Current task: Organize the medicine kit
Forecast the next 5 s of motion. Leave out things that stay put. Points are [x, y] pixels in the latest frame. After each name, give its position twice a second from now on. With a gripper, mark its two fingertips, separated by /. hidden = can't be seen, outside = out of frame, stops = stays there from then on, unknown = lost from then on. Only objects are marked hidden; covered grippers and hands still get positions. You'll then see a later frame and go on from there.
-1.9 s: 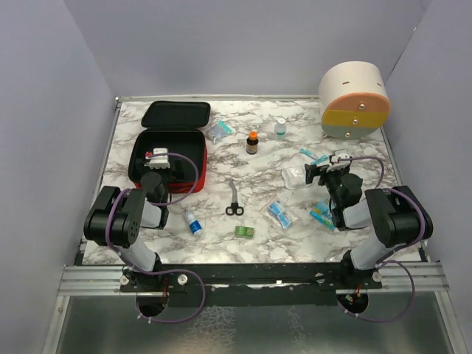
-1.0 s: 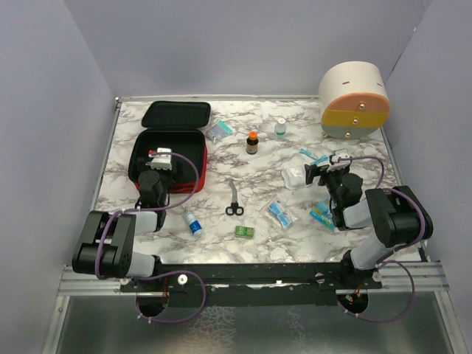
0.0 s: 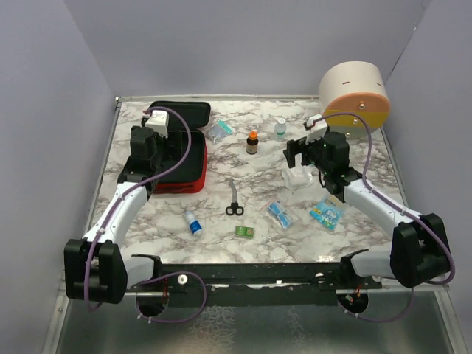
brown bottle with orange cap: [252, 143] [252, 143] [252, 143] [252, 143] [252, 143] [252, 143] hidden hidden hidden hidden [217, 121]
robot's left gripper: [150, 141]/[177, 143] [150, 129]/[178, 129] [152, 133]/[179, 132] [157, 136]/[183, 136] [159, 145]/[184, 143] [159, 145]/[184, 143] [161, 148]/[186, 147] [160, 147]/[185, 146] [160, 150]/[185, 148] [146, 142]/[173, 138] [122, 146]/[149, 139]
robot's right gripper: [285, 150]/[308, 140] [252, 152]/[275, 140] [246, 150]/[267, 141] [244, 152]/[265, 146] [243, 149]/[264, 145] [242, 146]/[263, 142] [242, 141]/[262, 139] [246, 144]/[261, 143] [250, 144]/[260, 143] [248, 146]/[258, 144] [225, 129]/[234, 126]

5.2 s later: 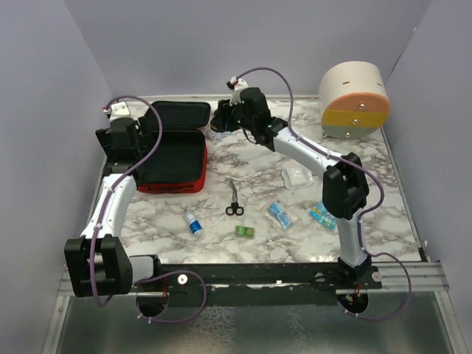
brown bottle with orange cap: [217, 121] [193, 136] [180, 151] [175, 162] [177, 163] [178, 162] [177, 164] [172, 166] [173, 164] [175, 164] [177, 164]
robot's left gripper: [114, 145]/[141, 136] [104, 150]/[132, 139] [105, 152]/[132, 141] [108, 161]/[135, 152] [115, 163]/[141, 158] [116, 164]/[142, 159] [119, 167]/[145, 161] [120, 166]/[146, 161] [123, 166]/[149, 161] [133, 159]/[157, 154] [140, 147]/[163, 143]
robot's right gripper: [211, 123]/[220, 120] [186, 142]/[193, 139] [169, 161]/[175, 159] [169, 172]/[174, 170] [171, 172]/[177, 170] [173, 172]/[179, 170] [172, 172]/[182, 169] [173, 168]/[182, 165] [173, 163]/[183, 160] [182, 148]/[193, 144] [246, 107]/[259, 107]

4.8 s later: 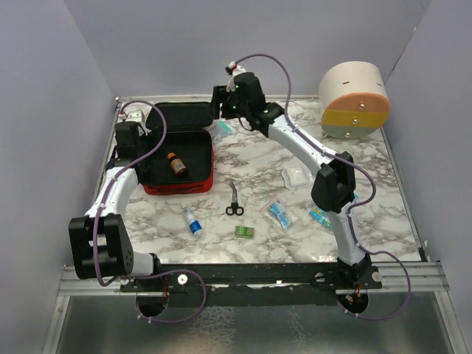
brown bottle with orange cap: [177, 164] [177, 164] [177, 164] [178, 164] [177, 163] [172, 161] [158, 162] [154, 162] stops
robot's left gripper: [139, 153]/[161, 149] [151, 149]/[173, 146] [161, 168]/[180, 162] [170, 162]/[184, 157] [173, 171]/[183, 167] [166, 165]/[175, 162] [151, 166]/[161, 165] [145, 167]/[163, 167] [142, 153]/[167, 155] [146, 143]/[172, 145] [146, 142]/[173, 143]
robot's right gripper: [208, 111]/[221, 109] [263, 127]/[276, 127] [263, 124]/[277, 124] [264, 123]/[278, 123] [266, 122]/[280, 123] [270, 125]/[284, 126] [276, 128]/[290, 130] [276, 128]/[290, 130] [274, 137]/[293, 138] stops

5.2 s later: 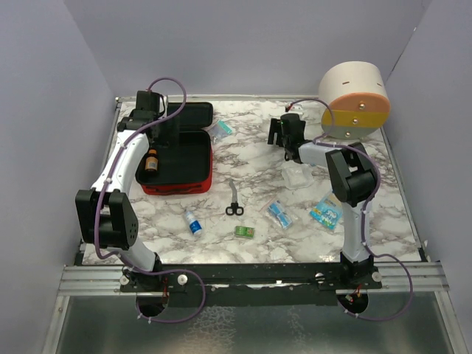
clear bottle with white cap: hidden hidden hidden hidden [191, 147] [181, 160] [178, 166] [168, 165] stops
robot's left gripper: [146, 144]/[173, 145] [146, 149]/[173, 150] [145, 148]/[172, 149] [139, 146]/[167, 146] [116, 142]/[147, 138] [118, 150]/[148, 146] [120, 150]/[150, 146] [126, 152]/[155, 148] [132, 154]/[160, 150] [132, 153]/[160, 149] [118, 159]/[147, 151]
robot's right gripper: [272, 135]/[290, 137] [277, 132]/[284, 133] [272, 129]/[280, 129] [209, 128]/[216, 127] [187, 154]/[194, 153] [176, 170]/[183, 169] [176, 175]/[186, 173] [177, 173]/[190, 171] [203, 155]/[217, 150] [201, 207]/[214, 198] [191, 222]/[204, 210]

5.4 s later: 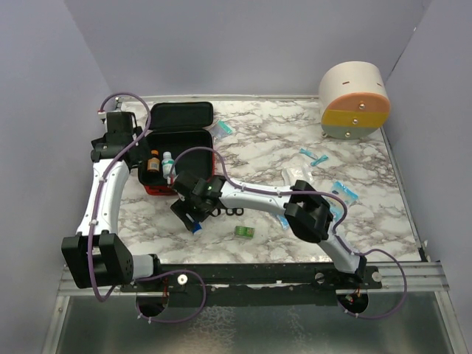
white roll with blue label: [193, 223] [188, 194] [183, 165] [192, 152] [186, 159] [183, 160] stops
robot's left gripper: [113, 166]/[141, 156] [110, 168]/[138, 157] [110, 169]/[138, 158] [111, 169]/[139, 159] [114, 172]/[141, 161] [115, 174]/[143, 163] [116, 175]/[143, 164] [117, 175]/[144, 164] [117, 175]/[144, 164] [128, 156]/[156, 150] [182, 109]/[206, 117]
robot's right gripper: [189, 229]/[202, 216] [196, 222]/[197, 221] [172, 181]/[174, 179] [191, 155]/[193, 154] [183, 160]/[185, 159] [182, 161]/[184, 161] [177, 165]/[188, 162] [173, 160]/[184, 157] [172, 161]/[183, 158] [204, 109]/[219, 109] [256, 114]/[275, 119]

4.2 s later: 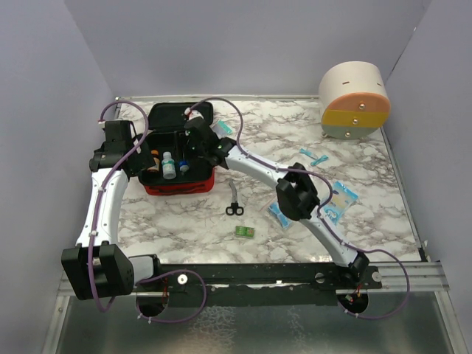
small zip bag with teal strip: [219, 131] [219, 131] [219, 131] [219, 131] [219, 131] [218, 132] [218, 132] [223, 129] [197, 127] [190, 132] [197, 142]
robot's left gripper: [119, 174]/[146, 164] [148, 127]/[176, 129] [198, 113]/[219, 125] [217, 120]/[233, 137] [216, 126]/[231, 143] [208, 128]/[224, 141] [214, 135]/[214, 135] [219, 132]/[220, 132] [196, 114]/[197, 115] [195, 143]/[196, 143] [200, 147]/[201, 146]
robot's right gripper: [174, 154]/[186, 151] [235, 98]/[250, 101] [272, 113]/[292, 120] [289, 112]/[310, 120] [293, 117]/[314, 125] [295, 117]/[315, 126] [295, 117]/[315, 126] [292, 119]/[311, 129] [288, 121]/[307, 130] [287, 124]/[307, 133] [291, 125]/[311, 133]

